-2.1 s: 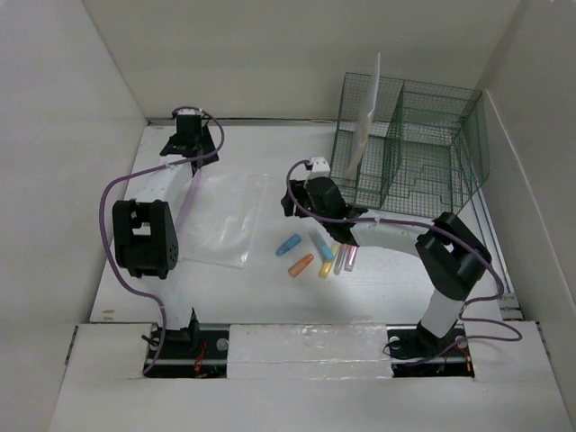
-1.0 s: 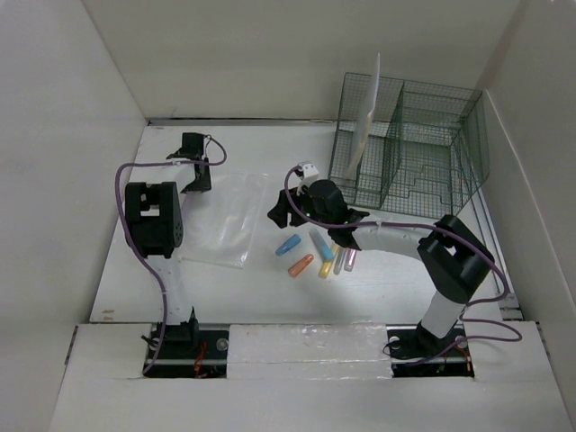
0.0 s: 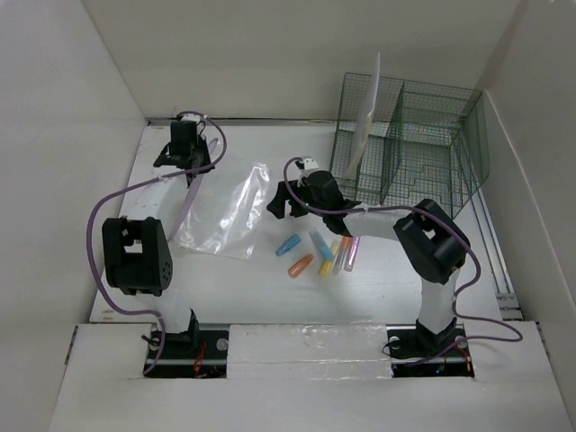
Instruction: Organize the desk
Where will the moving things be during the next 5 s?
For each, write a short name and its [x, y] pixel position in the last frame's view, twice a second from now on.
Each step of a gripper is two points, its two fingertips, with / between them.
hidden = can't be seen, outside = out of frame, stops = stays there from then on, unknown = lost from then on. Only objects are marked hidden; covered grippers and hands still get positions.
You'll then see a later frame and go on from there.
clear pouch with purple zipper: [222, 203] [227, 190] [233, 180] [236, 185] [240, 189] [245, 196] [253, 193] [251, 190] [253, 191] [255, 191] [288, 154]
robot's left gripper: [206, 165]/[208, 165] [211, 165]/[214, 164] [214, 146]/[216, 146] [219, 150]/[222, 151] [224, 161]/[226, 162] [225, 171]/[227, 172] [228, 168]/[230, 169] [229, 163]/[231, 165] [229, 167]/[230, 169] [230, 169]/[231, 171] [233, 175]/[235, 177]
robot's right gripper: [268, 206]/[287, 202] [266, 208]/[284, 204] [266, 202]/[281, 194] [275, 195]/[279, 178] [269, 192]/[267, 185] [264, 184]/[258, 176] [286, 180]/[285, 171] [288, 200]/[286, 191] [278, 182]/[273, 168] [269, 191]/[262, 176] [274, 191]/[274, 191]

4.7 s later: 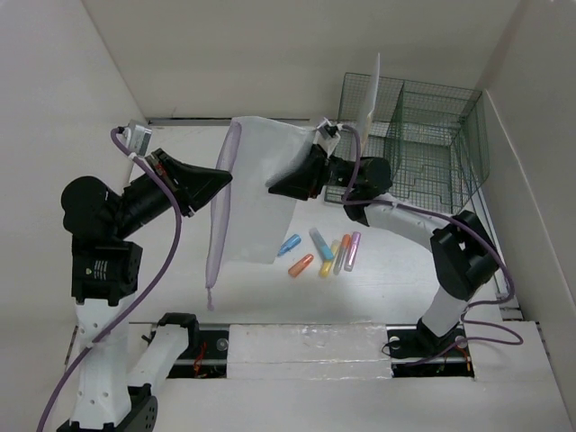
clear pouch with purple zipper: [258, 190] [307, 131] [347, 96] [370, 96] [366, 98] [362, 102] [358, 106] [360, 109] [362, 112] [360, 120] [360, 121]
robot's left gripper: [231, 171]/[233, 172] [210, 172]/[233, 175] [185, 186]/[215, 187] [209, 199]/[236, 205] [218, 199]/[244, 206] [220, 199]/[245, 206] [221, 200]/[247, 206] [222, 200]/[248, 206] stops
robot's right gripper: [268, 187]/[266, 184] [296, 178]/[296, 178] [351, 94]/[351, 94] [363, 94]/[363, 94] [362, 91]/[362, 91] [362, 104]/[362, 104] [363, 118]/[363, 118] [356, 131]/[356, 131] [365, 113]/[365, 113] [364, 138]/[364, 138] [354, 124]/[385, 131]

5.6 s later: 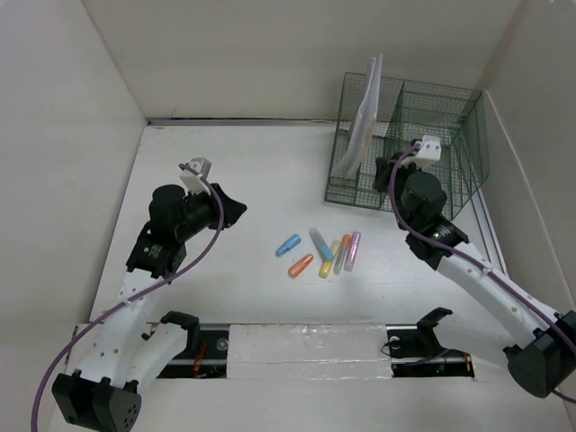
blue correction tape: [288, 245] [288, 245] [288, 245] [288, 245] [288, 245] [290, 245] [291, 246] [324, 201] [365, 182] [375, 174] [379, 173]
robot's left gripper: [241, 205]/[246, 206] [240, 211]/[246, 211] [255, 220]/[272, 224] [281, 234]/[302, 241] [284, 237]/[300, 242] [287, 239]/[299, 242] [290, 240]/[297, 242] [321, 201]/[328, 202] [366, 179]/[372, 182] [378, 173]/[383, 177] [378, 170]/[382, 174]
robot's right gripper: [378, 157]/[378, 157] [325, 244]/[339, 237] [328, 231]/[328, 231] [371, 214]/[378, 213] [370, 225]/[377, 224] [373, 225]/[380, 224] [374, 226]/[380, 225] [378, 225]/[385, 225] [384, 238]/[389, 238] [371, 251]/[381, 251] [362, 255]/[377, 253]

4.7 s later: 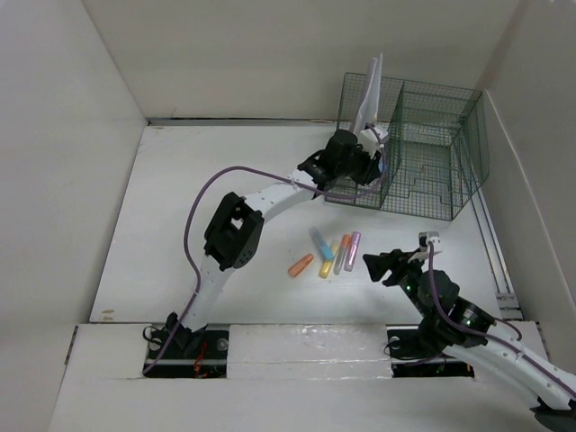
blue correction tape: [377, 170] [380, 175] [376, 183] [372, 192] [369, 198] [369, 198] [369, 198] [369, 198] [369, 198] hidden [369, 198]
orange correction tape: [301, 266] [301, 266] [301, 266] [301, 266] [301, 266] hidden hidden hidden [342, 218] [381, 175] [384, 163]
robot's left gripper: [376, 170]/[380, 174] [378, 173]/[382, 178] [371, 178]/[378, 186] [367, 164]/[376, 173] [322, 211]/[339, 224] [289, 260]/[308, 270] [291, 265]/[305, 272] [301, 265]/[308, 268] [342, 214]/[350, 218] [372, 180]/[379, 184] [376, 172]/[382, 176]

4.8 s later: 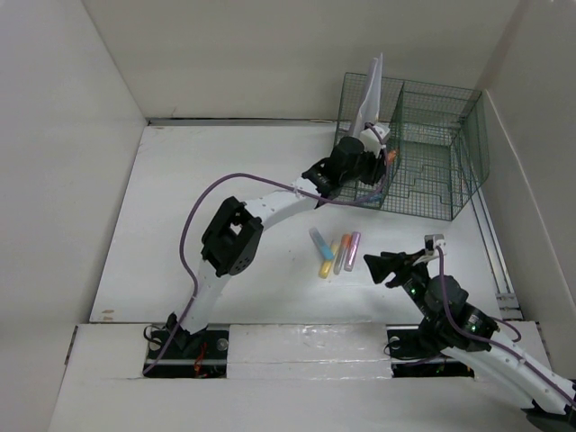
orange correction tape: [386, 160] [382, 168] [378, 174] [375, 180] [371, 191] [371, 192] [371, 192] [371, 192] [371, 192] hidden [371, 192]
blue highlighter: [321, 244] [321, 244] [321, 244] [321, 244] [321, 244] [321, 244] [321, 244] hidden hidden [353, 155] [423, 113]
robot's left gripper: [380, 165]/[387, 169] [375, 174]/[380, 178] [369, 177]/[375, 182] [365, 178]/[372, 184] [362, 178]/[373, 186] [361, 152]/[365, 154] [285, 199]/[295, 201] [245, 208]/[257, 208] [246, 211]/[258, 212] [250, 211]/[262, 212] [256, 216]/[268, 217]
robot's right gripper: [365, 255]/[380, 252] [365, 255]/[380, 252] [365, 255]/[379, 252] [365, 255]/[379, 253] [367, 254]/[378, 253] [364, 257]/[364, 257] [330, 254]/[346, 250] [318, 249]/[331, 244] [320, 249]/[326, 247] [342, 178]/[349, 177] [422, 123]/[429, 126]

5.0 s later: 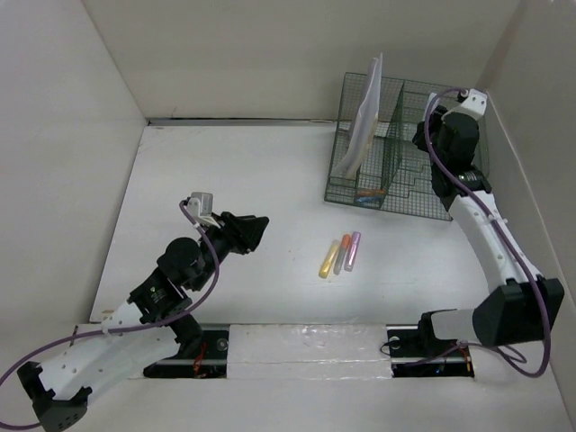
blue highlighter: [428, 110] hidden [420, 120] stops
robot's left gripper: [256, 216]/[268, 217] [259, 216]/[270, 218] [265, 217]/[276, 219] [274, 222]/[284, 225] [283, 219]/[293, 222] [285, 215]/[296, 219] [275, 215]/[286, 219] [275, 215]/[286, 219] [269, 215]/[280, 218] [264, 216]/[275, 219] [265, 217]/[276, 220]
robot's right gripper: [422, 123]/[429, 126] [416, 118]/[428, 122] [430, 127]/[435, 129] [355, 242]/[358, 242] [328, 267]/[339, 266] [323, 257]/[333, 257] [317, 256]/[331, 254] [312, 258]/[330, 255] [317, 254]/[323, 253] [401, 130]/[407, 132] [431, 127]/[436, 130]

